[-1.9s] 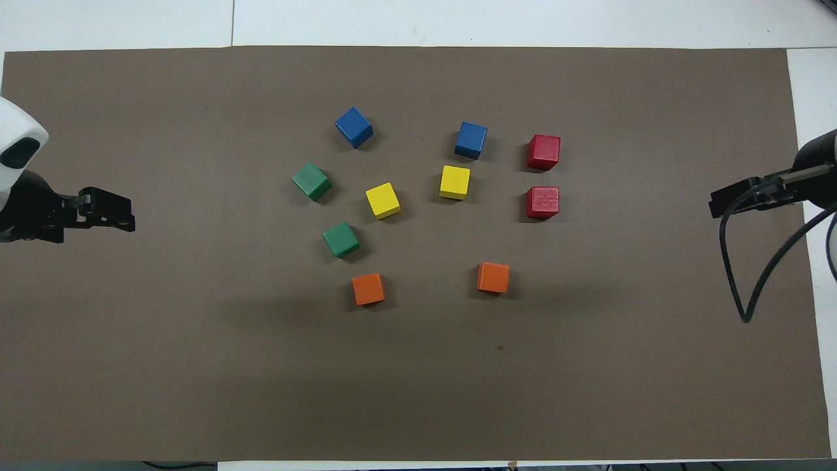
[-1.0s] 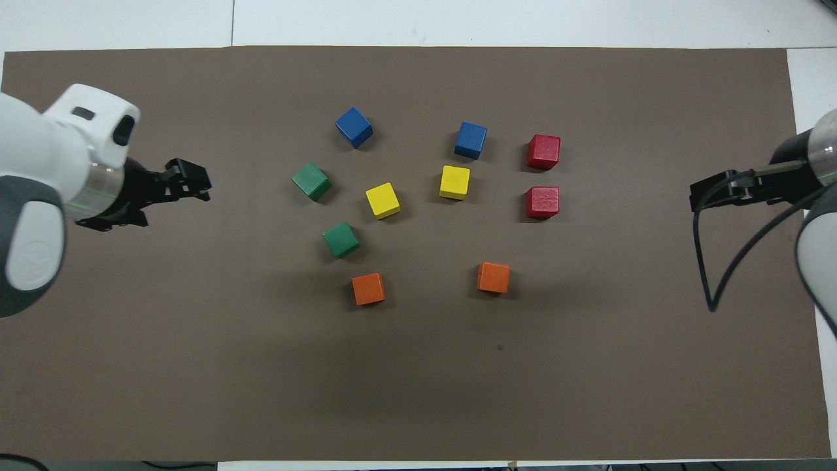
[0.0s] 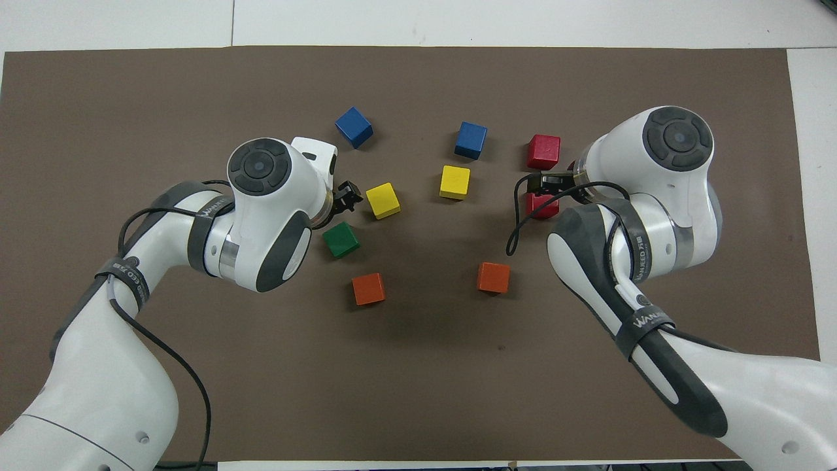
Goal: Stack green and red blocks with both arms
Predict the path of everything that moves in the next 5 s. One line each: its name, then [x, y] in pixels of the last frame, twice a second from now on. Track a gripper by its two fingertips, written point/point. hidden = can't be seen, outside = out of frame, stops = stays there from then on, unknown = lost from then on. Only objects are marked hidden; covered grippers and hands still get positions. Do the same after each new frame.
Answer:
green block: [341, 239] [330, 238] [252, 226] [151, 212] [157, 207] [160, 215] [162, 216] [162, 216] [162, 216] hidden hidden
green block: hidden [311, 182] [311, 182] [311, 182] [311, 182] [311, 182] [311, 182] [311, 182] [311, 182] [311, 182] [289, 186]
red block: [543, 201] [543, 201] [543, 201] [543, 201] [630, 187] [675, 201] [672, 207] hidden [672, 207] stops
robot's left gripper: [347, 204]/[307, 228] [358, 229]/[332, 245] [273, 220]/[245, 230] [170, 211]/[141, 212] [175, 207]/[148, 205] [175, 214]/[149, 214] [180, 211]/[135, 213] [252, 149]/[207, 174] [305, 148]/[269, 178] [326, 166]/[295, 197] [314, 181]/[295, 199]
robot's right gripper: [591, 193]/[543, 189] [572, 197]/[526, 194] [563, 205]/[521, 202] [553, 205]/[528, 203] [638, 191]/[611, 193] [692, 203]/[666, 207] [694, 205]/[657, 211] [686, 173]/[636, 181] [597, 164]/[547, 163] [572, 148]/[526, 145] [568, 144]/[526, 142]

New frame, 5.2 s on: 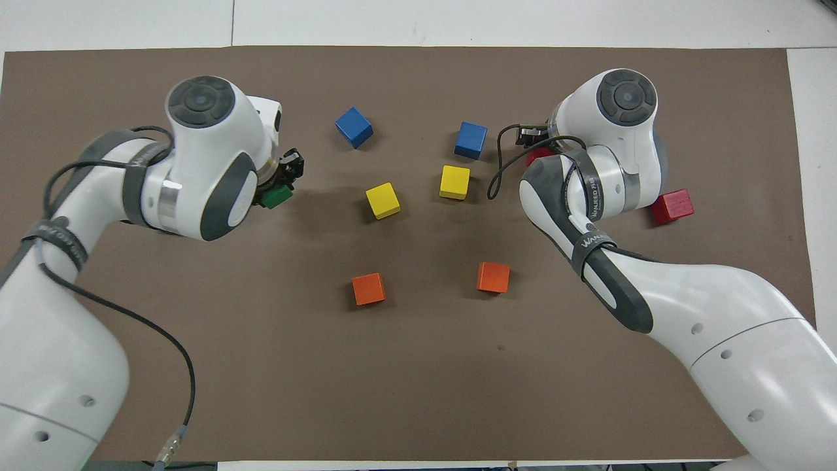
green block: [272, 190] [145, 208] [122, 206] [135, 203] [141, 206] stops
red block: [544, 152] [569, 146] [638, 159] [683, 195] stops
robot's left gripper: [284, 184]/[260, 199] [142, 211]/[111, 215] [146, 208]/[117, 207] [157, 208]/[129, 205] [163, 212]/[136, 209] [168, 216]/[131, 212] [142, 211]/[91, 207] [124, 224]/[61, 225] [127, 230]/[64, 234] stops
robot's right gripper: [565, 145]/[531, 142] [569, 146]/[543, 143] [678, 148]/[647, 151] [696, 179]/[668, 185] [692, 183]/[665, 189] [699, 187]/[671, 193] [712, 184]/[663, 195] [751, 159]/[693, 175] [798, 179]/[729, 198] [802, 189]/[731, 204] [803, 191]/[732, 204]

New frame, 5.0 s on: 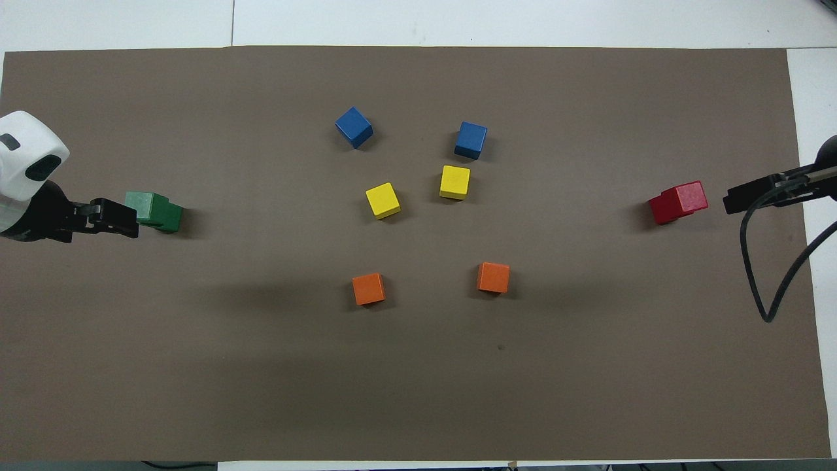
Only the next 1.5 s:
robot's left gripper: [129, 230]/[64, 236] [119, 228]/[51, 235] [115, 229]/[46, 236] [107, 231]/[37, 238]

